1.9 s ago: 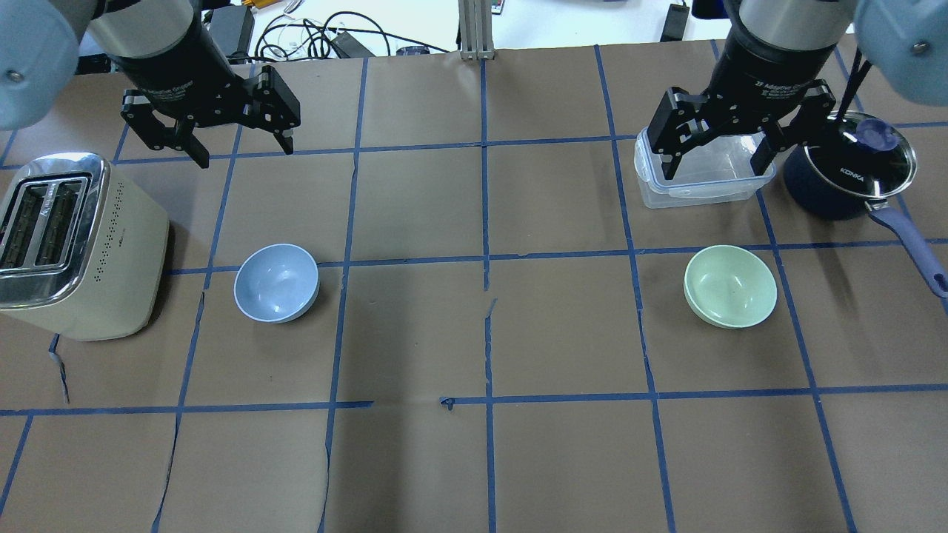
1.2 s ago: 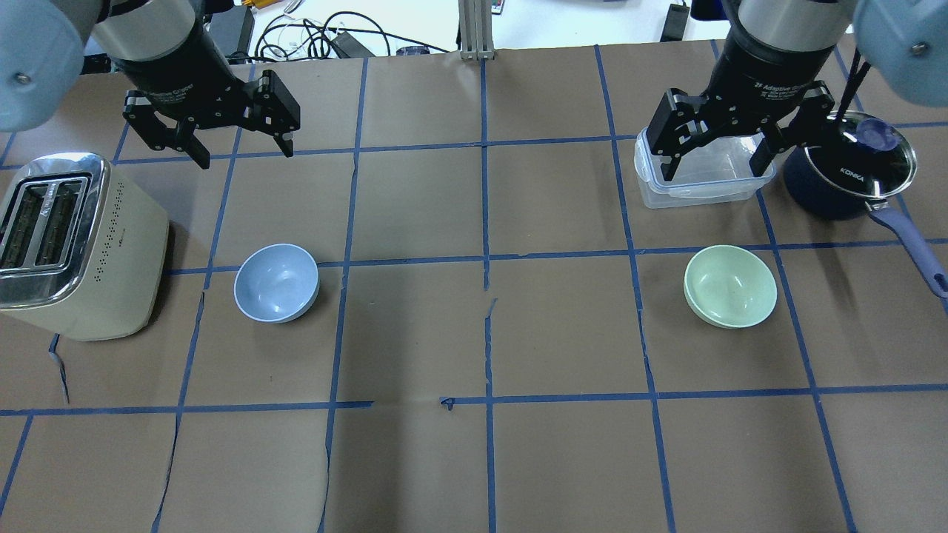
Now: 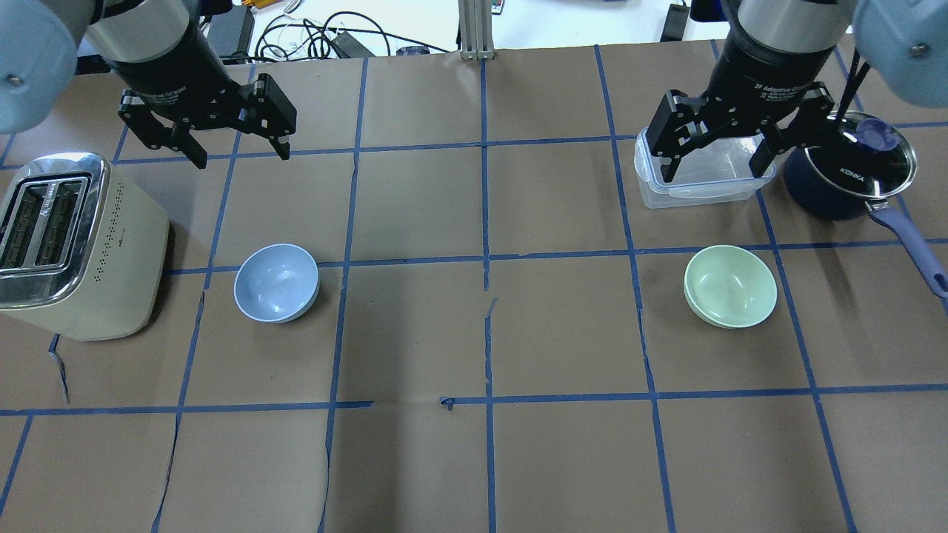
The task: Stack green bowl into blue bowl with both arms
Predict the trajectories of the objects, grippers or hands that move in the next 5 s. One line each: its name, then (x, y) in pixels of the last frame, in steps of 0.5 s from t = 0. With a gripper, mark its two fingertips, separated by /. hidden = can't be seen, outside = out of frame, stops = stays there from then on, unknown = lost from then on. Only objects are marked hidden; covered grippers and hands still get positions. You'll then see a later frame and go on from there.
blue bowl: (277, 283) (277, 283) (277, 283) (277, 283) (277, 283) (280, 282) (337, 263) (427, 270) (475, 295) (486, 299) (485, 300)
green bowl: (730, 286) (730, 286) (730, 286) (730, 286) (730, 286) (730, 286) (730, 286) (730, 286) (737, 277) (740, 260) (726, 243)
robot's left gripper: (204, 165)/(281, 157) (203, 157)/(280, 150) (194, 178)/(267, 172) (202, 249)/(261, 244) (211, 282)/(262, 279) (238, 283)/(255, 283) (285, 269)/(288, 268) (392, 275)/(395, 274) (437, 303)/(440, 302) (446, 305)/(449, 304) (403, 255)/(445, 248)
robot's right gripper: (668, 177)/(749, 173) (668, 177)/(749, 173) (668, 177)/(749, 173) (669, 171)/(748, 168) (672, 206)/(737, 208) (658, 250)/(718, 254) (654, 264)/(711, 268) (657, 266)/(710, 270) (685, 272)/(698, 273) (695, 259)/(698, 259) (690, 230)/(693, 230)

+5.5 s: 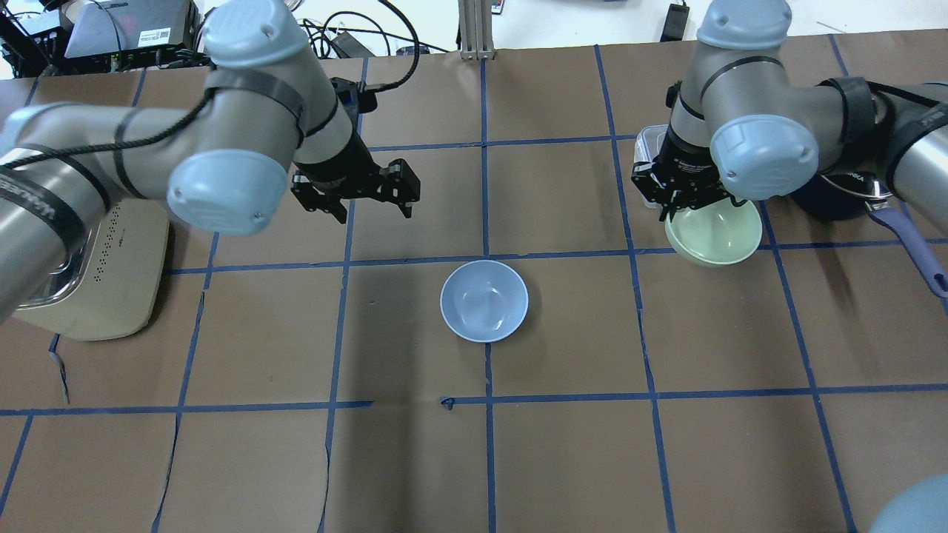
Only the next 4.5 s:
green bowl: (713, 225) (570, 262) (522, 286) (499, 300) (489, 300) (483, 297) stops
robot's left gripper: (284, 192)/(350, 190) (220, 174)/(292, 177) stops
robot's right gripper: (614, 208)/(617, 209) (520, 242)/(522, 243) (471, 279)/(474, 280) (455, 287)/(457, 288) (444, 280)/(446, 281) (430, 251)/(467, 266) (486, 199)/(546, 215) (576, 175)/(644, 183) (657, 172)/(735, 176) (672, 190)/(754, 193)

